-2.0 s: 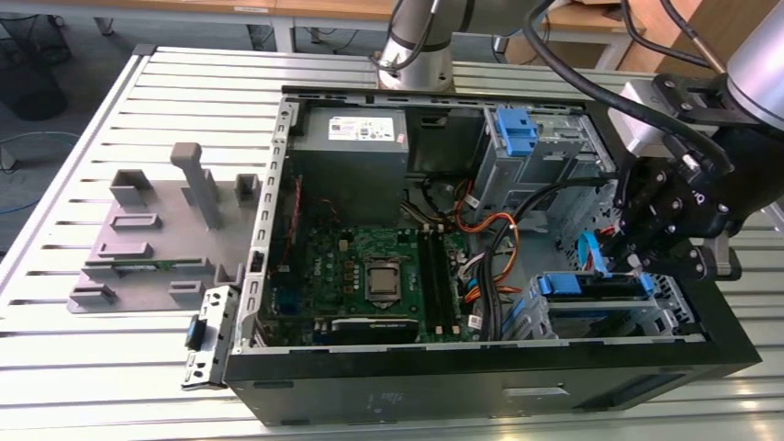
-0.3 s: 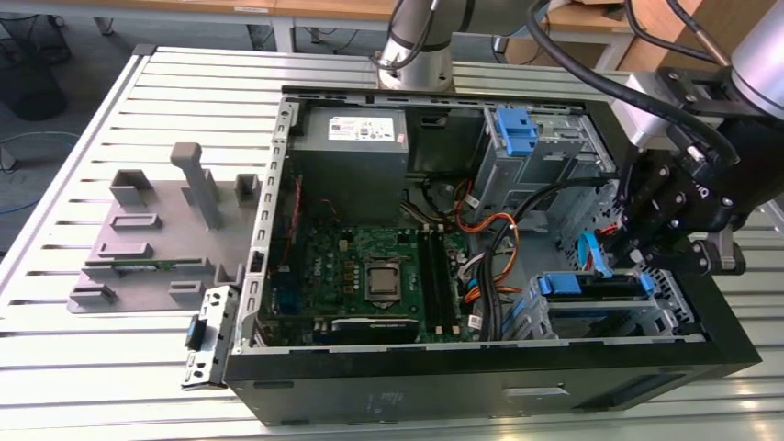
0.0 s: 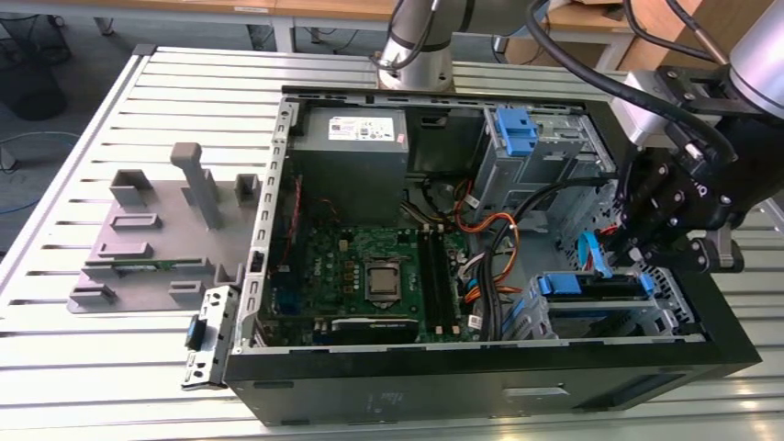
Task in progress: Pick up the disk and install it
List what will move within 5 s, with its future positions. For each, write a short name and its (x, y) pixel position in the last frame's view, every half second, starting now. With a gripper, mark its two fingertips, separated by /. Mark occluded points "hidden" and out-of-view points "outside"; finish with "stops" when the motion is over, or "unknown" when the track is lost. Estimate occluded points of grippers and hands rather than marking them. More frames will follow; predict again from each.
gripper: (616, 249)/(621, 262) (614, 245)/(619, 258) (612, 240)/(617, 252) (609, 234)/(614, 246) (606, 227)/(611, 239) (603, 221)/(607, 232) (602, 218)/(607, 229) (608, 218)/(613, 229) (614, 218)/(619, 229) stops

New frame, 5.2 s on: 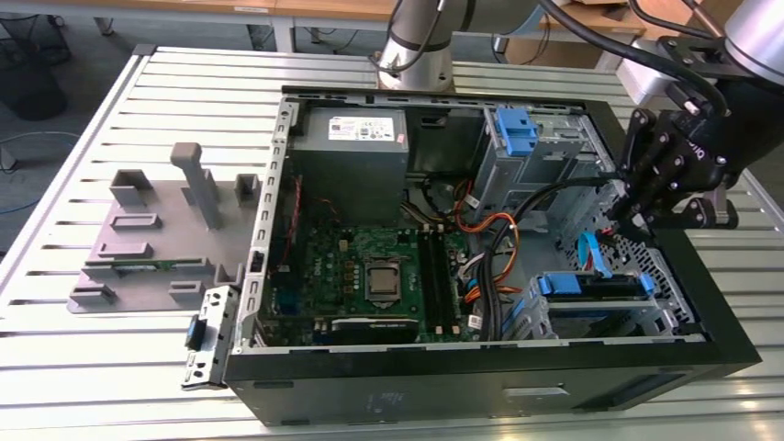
gripper: (619, 219)/(625, 230) (621, 221)/(626, 233) (621, 222)/(627, 234) (624, 223)/(629, 234) (627, 223)/(632, 235) (633, 223)/(638, 235) stops

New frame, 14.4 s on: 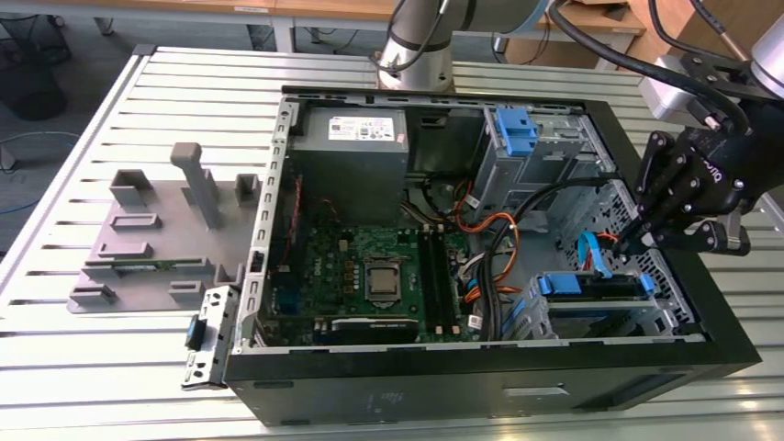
gripper: (631, 242)/(633, 248) (632, 244)/(634, 250) (632, 249)/(634, 255) (632, 253)/(634, 259) (631, 256)/(634, 262) (631, 256)/(634, 262) (631, 256)/(634, 262) (632, 258)/(636, 264) stops

